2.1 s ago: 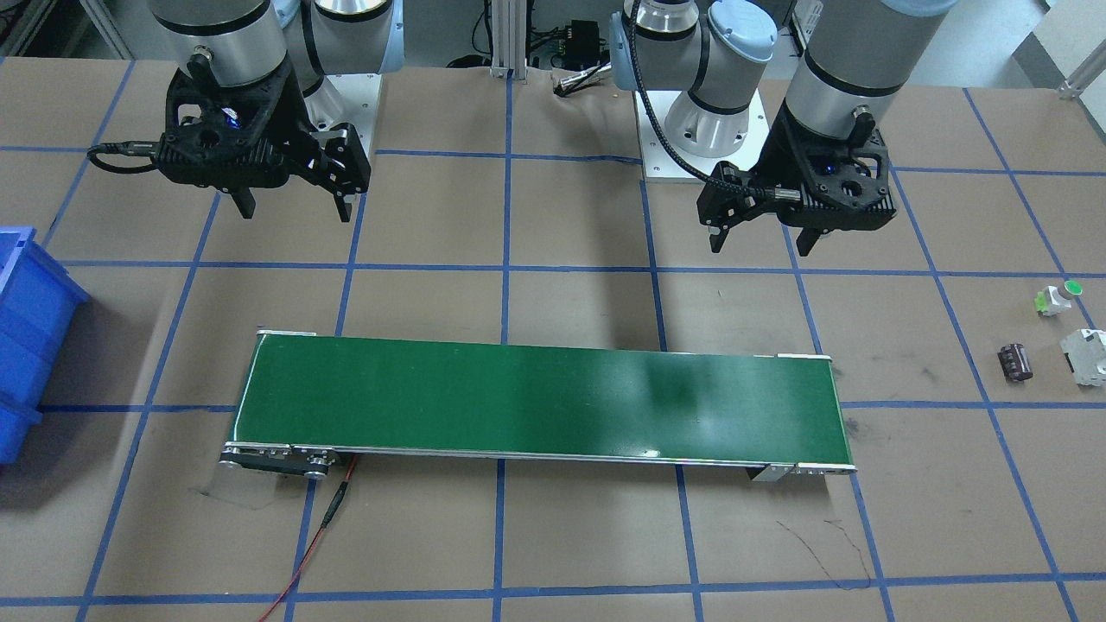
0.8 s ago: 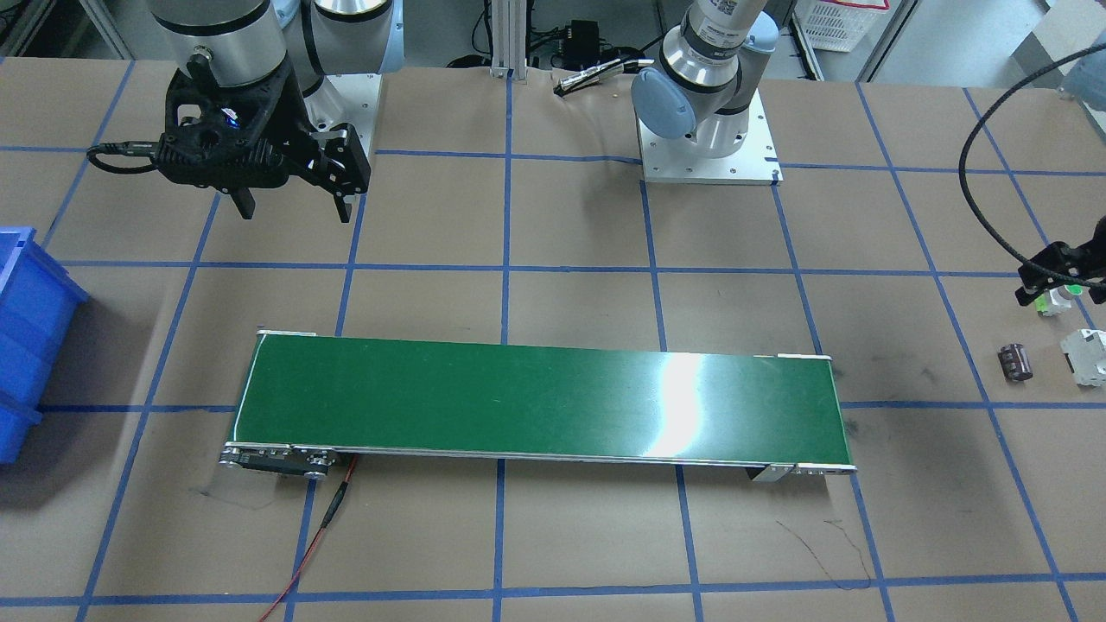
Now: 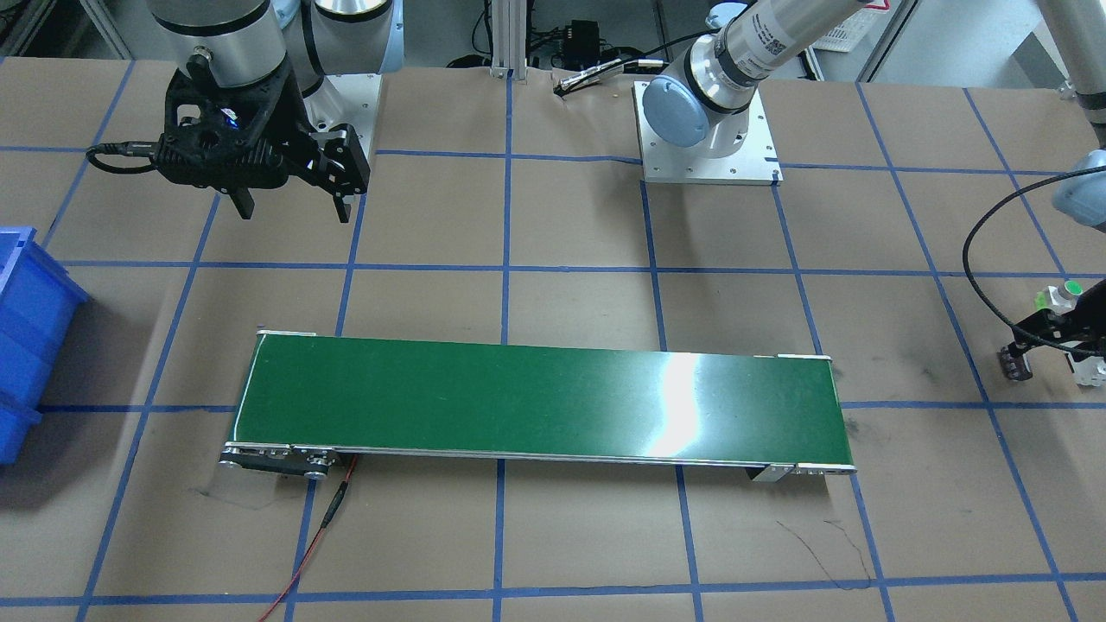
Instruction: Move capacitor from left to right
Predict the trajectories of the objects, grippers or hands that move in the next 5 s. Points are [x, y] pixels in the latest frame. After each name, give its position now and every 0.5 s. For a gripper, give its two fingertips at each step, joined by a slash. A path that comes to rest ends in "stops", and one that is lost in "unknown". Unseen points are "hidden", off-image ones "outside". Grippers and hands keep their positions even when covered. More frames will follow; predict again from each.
dark cylindrical capacitor: [1014, 361] [1019, 356] [1024, 350] [1029, 340] [1009, 334] [919, 356] [876, 381] [847, 408] [818, 423] [788, 425] [754, 424]
robot's left gripper: [1073, 355]/[1015, 352] [1049, 365]/[997, 361] [1027, 365]/[1005, 363] [1049, 333]/[1027, 331] [1019, 334]/[993, 332] [923, 356]/[897, 354] [874, 380]/[849, 377] [850, 422]/[827, 418] [836, 429]/[811, 426] [844, 368]/[776, 369] [838, 304]/[758, 303]

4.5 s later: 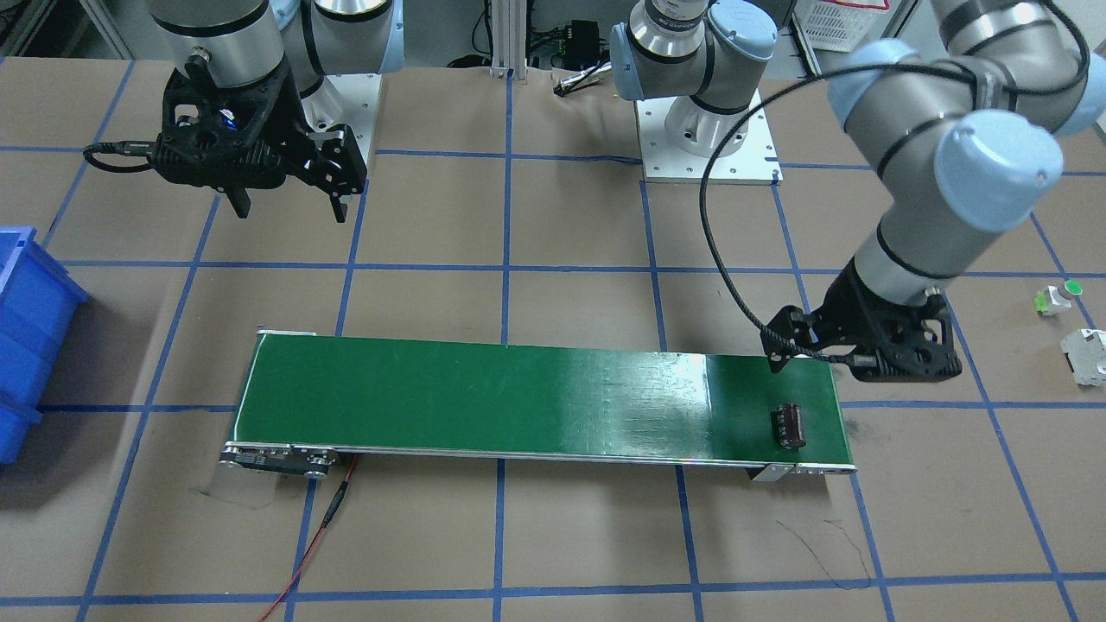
dark cylindrical capacitor: [788, 425] [754, 424] [720, 424] [687, 423] [654, 423] [621, 420] [589, 417] [555, 415] [521, 414] [487, 413] [452, 412]
robot's left gripper: [844, 368]/[776, 369] [838, 304]/[758, 303] [834, 294]/[754, 293] [832, 292]/[753, 290] [833, 295]/[754, 293] [835, 286]/[755, 284] [825, 284]/[746, 281] stops
robot's right gripper: [339, 219]/[251, 214] [343, 227]/[256, 222] [358, 309]/[276, 306] [368, 371]/[293, 367] [363, 390]/[292, 388] [354, 394]/[285, 392] [353, 396]/[284, 393] [363, 394]/[295, 393] stops

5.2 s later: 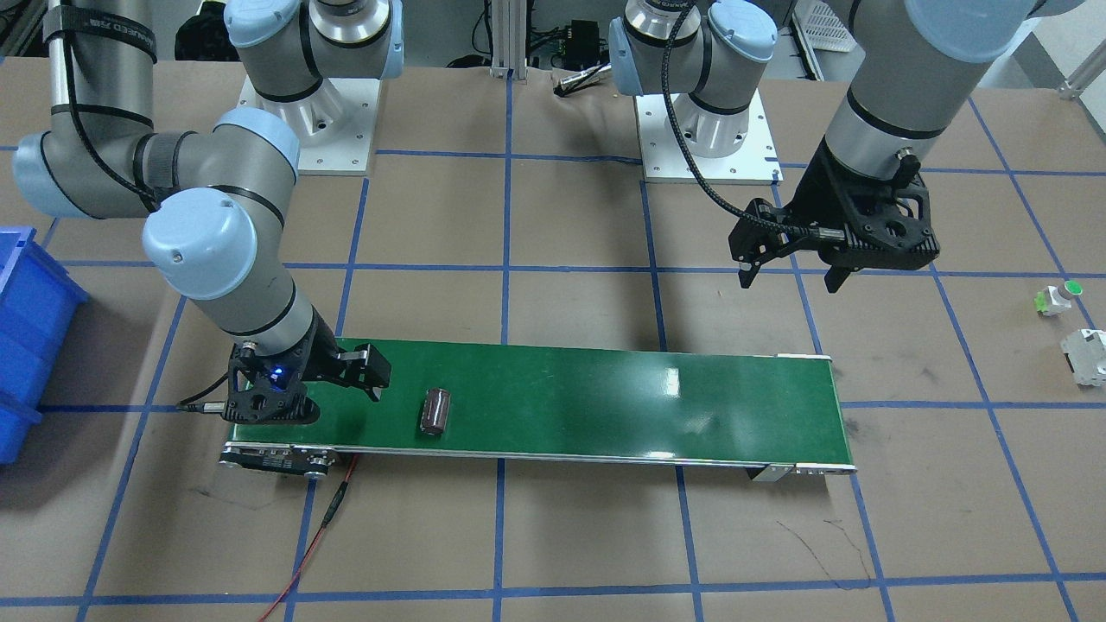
dark cylindrical capacitor: [434, 411] [400, 410] [367, 409] [321, 404] [238, 390] [154, 377] [92, 366] hidden hidden hidden hidden
robot's right gripper: [372, 393]/[304, 394] [386, 395]/[318, 396] [386, 398]/[319, 398] [361, 403]/[313, 402] [315, 407]/[288, 405] [222, 386]/[193, 381] [68, 350]/[34, 347] outside outside outside outside

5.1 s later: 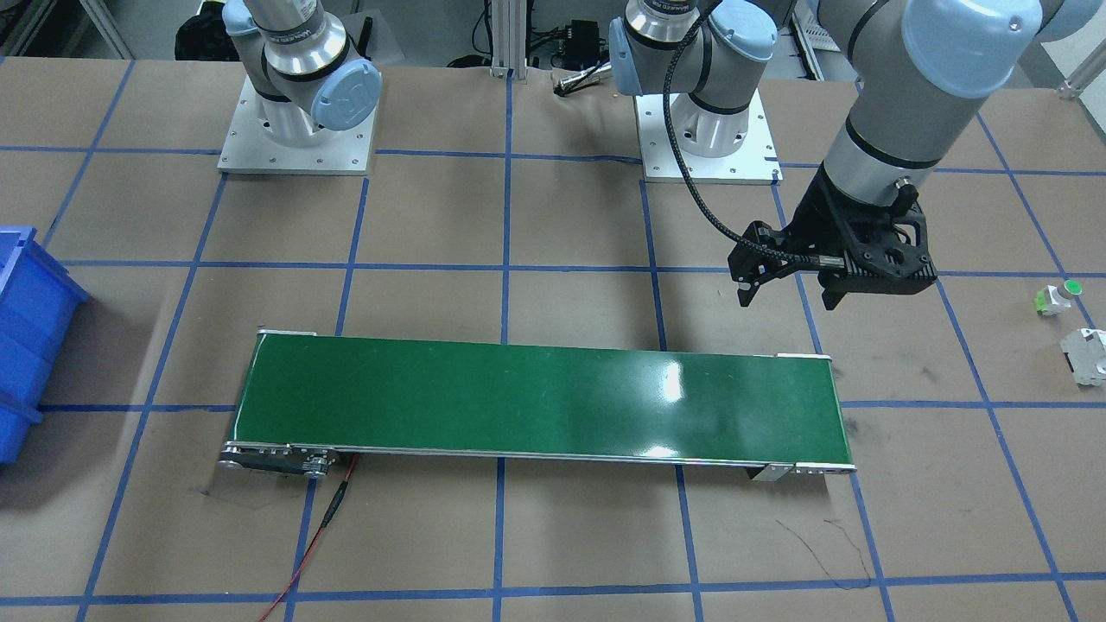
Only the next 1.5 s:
robot's right gripper: outside outside [157, 156]/[59, 157] [275, 166]/[183, 167]

